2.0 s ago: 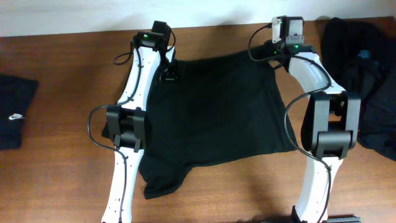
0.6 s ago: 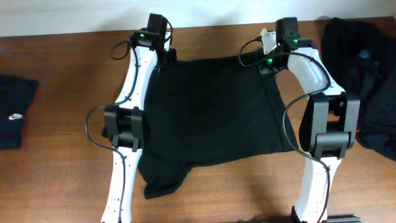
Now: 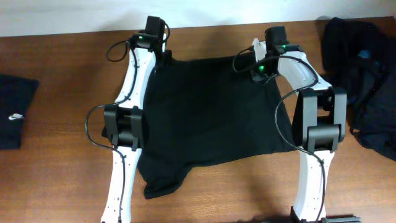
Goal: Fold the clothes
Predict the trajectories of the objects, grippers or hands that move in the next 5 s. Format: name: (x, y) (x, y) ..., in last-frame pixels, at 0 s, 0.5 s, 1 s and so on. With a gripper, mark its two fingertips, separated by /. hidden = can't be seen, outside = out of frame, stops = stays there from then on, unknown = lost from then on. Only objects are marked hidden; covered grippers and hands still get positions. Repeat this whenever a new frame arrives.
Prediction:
robot's left gripper: (162, 66)/(162, 66) (152, 63)/(152, 63) (151, 62)/(151, 62) (136, 63)/(154, 60) (131, 40)/(157, 36) (121, 41)/(146, 37) (130, 39)/(154, 38) (132, 40)/(155, 40) (133, 43)/(155, 43) (139, 45)/(149, 45) (141, 45)/(141, 45)
robot's right gripper: (254, 75)/(254, 75) (258, 76)/(258, 76) (265, 80)/(265, 80) (257, 74)/(273, 72) (259, 45)/(281, 43) (261, 42)/(284, 40) (258, 51)/(278, 49) (256, 51)/(277, 49) (256, 51)/(276, 49) (262, 51)/(271, 50) (265, 50)/(266, 50)

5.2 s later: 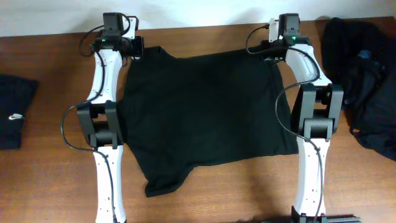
black t-shirt: (201, 113) (201, 113) (201, 113) (201, 113) (201, 117) (200, 122) (200, 125) stops
robot's left gripper: (140, 44)/(140, 44) (138, 41)/(138, 41) (133, 36)/(133, 36) (129, 46)/(129, 46) (130, 61)/(130, 61) (126, 67)/(126, 67) (130, 75)/(130, 75) (138, 84)/(138, 84) (138, 93)/(139, 93) (125, 87)/(152, 84) (136, 65)/(157, 65)
robot's right gripper: (265, 50)/(266, 50) (265, 54)/(266, 54) (268, 46)/(268, 46) (269, 51)/(270, 51) (270, 58)/(271, 58) (272, 70)/(272, 70) (273, 81)/(273, 81) (273, 87)/(273, 87) (273, 92)/(273, 92) (264, 91)/(280, 90) (257, 85)/(269, 84)

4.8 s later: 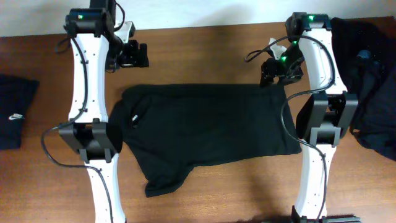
robot's left gripper: (122, 66)/(149, 64) (164, 64)/(164, 64) (171, 71)/(171, 71) (173, 85)/(173, 85) (177, 98)/(177, 98) (174, 89)/(174, 89) (167, 92)/(167, 92) (163, 109)/(163, 109) (172, 118)/(172, 118) (174, 94)/(174, 94) (160, 103)/(160, 103)
robot's right gripper: (261, 86)/(277, 86) (258, 82)/(258, 82) (257, 97)/(257, 97) stops

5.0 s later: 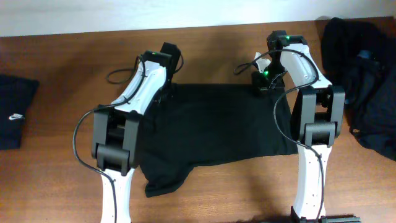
robot's right gripper: (257, 95)/(257, 95) (254, 92)/(258, 92) (255, 97)/(259, 97) (260, 106)/(264, 106) (269, 113)/(273, 113) (267, 98)/(275, 98) (269, 95)/(280, 96) (270, 94)/(281, 96) (268, 97)/(282, 105) (266, 100)/(273, 104) (266, 99)/(273, 104)

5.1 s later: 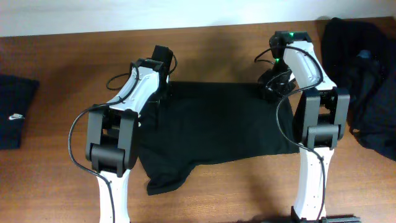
robot's right gripper: (265, 98)/(273, 103) (267, 100)/(271, 103) (268, 105)/(268, 105) (274, 110)/(274, 110) (277, 112)/(277, 112) (273, 113)/(273, 113) (277, 117)/(281, 119) (282, 97)/(293, 101) (282, 92)/(282, 92) (276, 95)/(290, 97) (276, 93)/(286, 94)

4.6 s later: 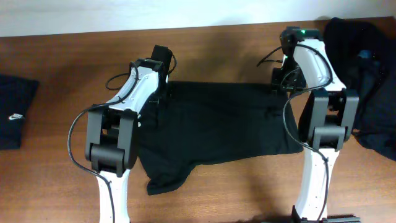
robot's right gripper: (276, 95)/(290, 97) (276, 93)/(286, 94) (282, 92)/(291, 93) (279, 96)/(285, 97) (277, 91)/(288, 93) (279, 94)/(287, 96) (278, 100)/(283, 101) (282, 94)/(282, 94) (286, 83)/(286, 83) (279, 75)/(294, 78) (282, 78)/(302, 80)

